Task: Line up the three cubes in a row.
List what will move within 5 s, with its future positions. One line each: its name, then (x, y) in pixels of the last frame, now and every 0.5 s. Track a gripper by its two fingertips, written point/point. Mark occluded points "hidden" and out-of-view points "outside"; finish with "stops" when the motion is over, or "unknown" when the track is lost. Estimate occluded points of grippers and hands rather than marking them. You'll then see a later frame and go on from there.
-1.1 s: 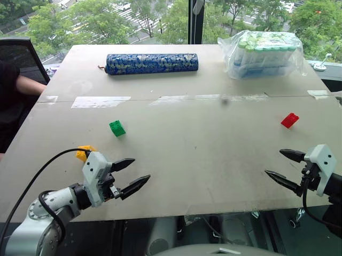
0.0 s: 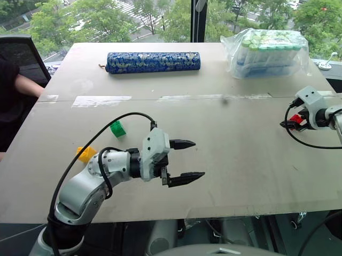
red cube: (294, 121) (277, 122) (226, 132) (222, 130) (222, 130) (222, 130) (222, 130) (222, 130) (226, 131) stops
green cube: (117, 129) (117, 129) (117, 129) (117, 129) (117, 129) (117, 129) (117, 129) (120, 125) (178, 134) (189, 131) (197, 129)
left gripper: (196, 144)/(205, 173) (191, 141)/(201, 169) (183, 141)/(193, 167) (182, 140)/(192, 165) (142, 125)/(160, 137) (109, 115)/(134, 115) (107, 121)/(128, 119) (115, 120)/(126, 118) (184, 129)/(187, 138) (195, 126)/(197, 135) (203, 124)/(205, 133)
right gripper: (293, 116)/(279, 124) (278, 118)/(273, 127) (225, 127)/(224, 139) (222, 124)/(222, 137) (218, 116)/(217, 137) (215, 110)/(213, 139) (221, 108)/(216, 141) (228, 108)/(220, 139) (248, 124)/(236, 149) (257, 131)/(244, 157) (263, 137)/(249, 162)

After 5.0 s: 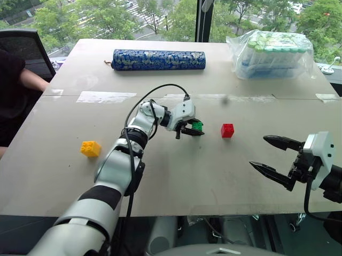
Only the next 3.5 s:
yellow cube: (90, 149) (83, 153) (85, 153) (89, 151) (84, 150) (127, 130) (161, 131) (163, 129)
left gripper: (203, 124)/(205, 133) (188, 104)/(191, 125) (89, 114)/(115, 119) (66, 146)/(92, 143) (84, 145)/(95, 147) (129, 125)/(137, 132) (164, 125)/(166, 137) (166, 124)/(168, 135)
right gripper: (263, 137)/(249, 162) (256, 132)/(243, 158) (215, 128)/(210, 162) (211, 137)/(208, 169) (211, 137)/(207, 170) (221, 134)/(212, 164) (238, 137)/(223, 161) (241, 138)/(225, 162)

